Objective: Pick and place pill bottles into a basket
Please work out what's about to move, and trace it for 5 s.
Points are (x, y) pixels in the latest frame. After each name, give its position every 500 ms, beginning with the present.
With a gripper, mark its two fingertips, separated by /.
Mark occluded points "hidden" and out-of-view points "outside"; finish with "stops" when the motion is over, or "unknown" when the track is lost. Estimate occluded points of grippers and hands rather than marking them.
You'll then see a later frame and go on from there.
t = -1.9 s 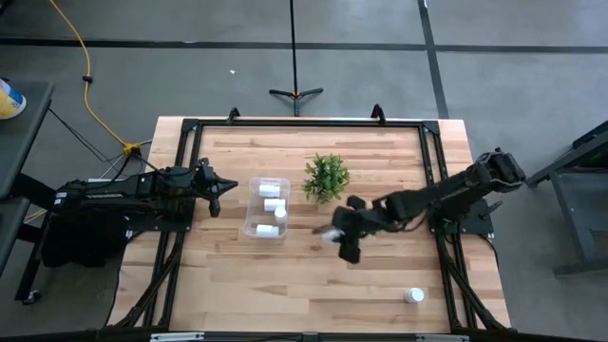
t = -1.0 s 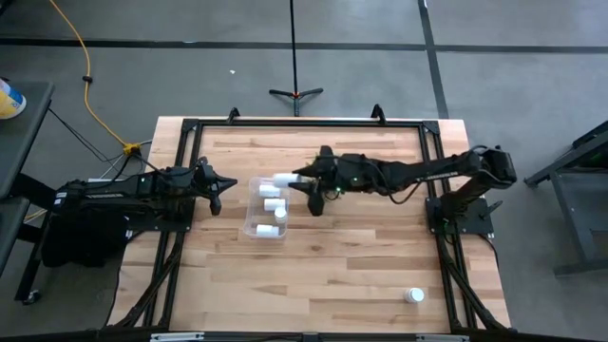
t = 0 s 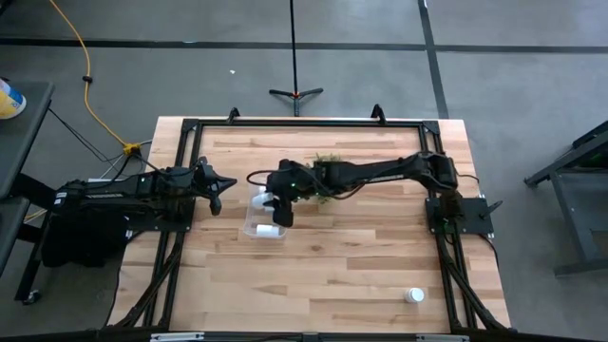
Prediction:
white pill bottle: (263, 199) (262, 210) (262, 213) (263, 216) (263, 218) (260, 216) stops
robot's right gripper: (264, 202)/(266, 193) (263, 212)/(265, 203) (266, 214)/(267, 205) (266, 215)/(268, 205) (267, 212)/(268, 204) (276, 204)/(277, 190) (323, 210)/(324, 194) (338, 207)/(340, 189) (355, 221)/(362, 203) (379, 246)/(388, 232) (397, 292)/(405, 278)

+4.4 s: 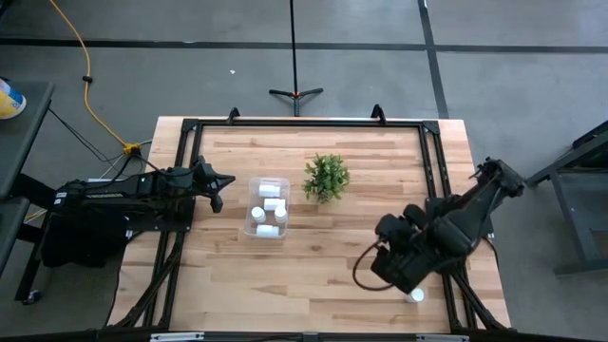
white pill bottle: (413, 295) hidden hidden hidden hidden hidden hidden hidden hidden (317, 229) (295, 207)
robot's right gripper: (377, 241)/(385, 227) (395, 287)/(403, 274) (412, 299)/(417, 284) (416, 302)/(420, 285) (413, 304)/(417, 288) (412, 302)/(417, 287) (414, 299)/(417, 288) (397, 284)/(400, 274) (366, 253)/(370, 245) (328, 240)/(330, 230) (303, 216)/(303, 206)

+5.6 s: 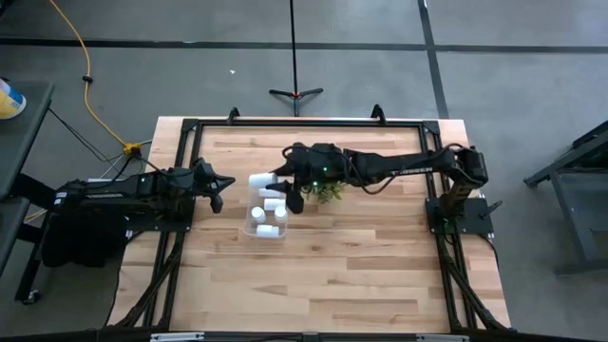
white pill bottle: (263, 181) (262, 192) (265, 206) (267, 216) stops
robot's right gripper: (268, 184)/(270, 174) (266, 197)/(267, 188) (271, 213)/(272, 204) (272, 221)/(272, 213) (273, 217)/(273, 209) (274, 219)/(275, 206) (267, 209)/(269, 194) (296, 178)/(296, 172) (352, 173)/(352, 172) (376, 179)/(376, 179) (379, 181)/(379, 181)

